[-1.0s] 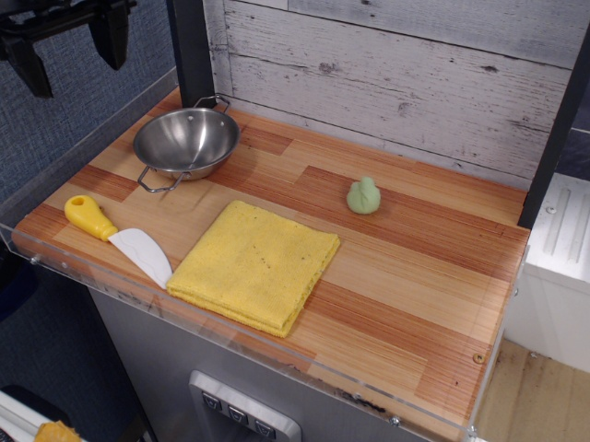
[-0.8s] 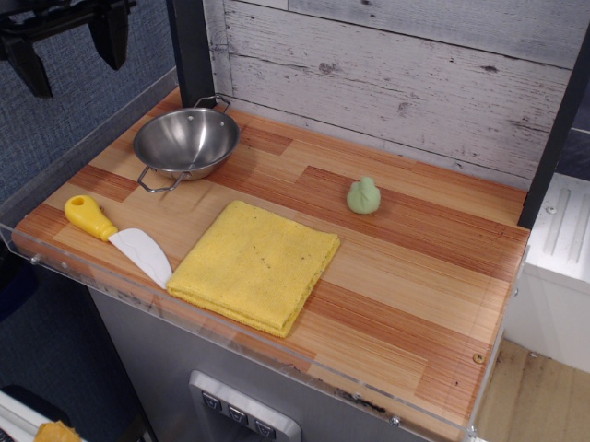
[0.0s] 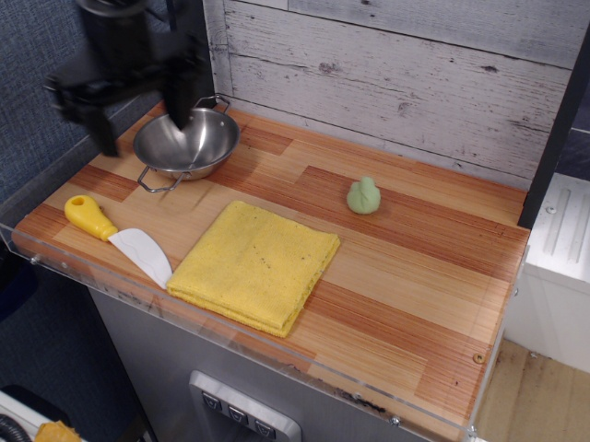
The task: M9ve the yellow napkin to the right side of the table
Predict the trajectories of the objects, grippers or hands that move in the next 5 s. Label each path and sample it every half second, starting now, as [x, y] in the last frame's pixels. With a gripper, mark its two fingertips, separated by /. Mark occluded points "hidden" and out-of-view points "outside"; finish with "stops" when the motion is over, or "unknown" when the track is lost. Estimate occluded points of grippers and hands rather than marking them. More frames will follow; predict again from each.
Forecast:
yellow napkin: [255, 266] [255, 266] [255, 266] [255, 266] [255, 266] [283, 275] [310, 284] [364, 301] [413, 297] [429, 264] [431, 248]
black robot gripper: [111, 156]/[182, 129] [159, 207]/[231, 185] [186, 252]/[257, 232] [199, 259]/[266, 240] [210, 269]/[273, 249] [238, 272]/[302, 253] [265, 274]/[331, 257] [319, 290]/[386, 275] [370, 283]/[437, 269] [385, 253]/[450, 239] [386, 236]/[452, 223]

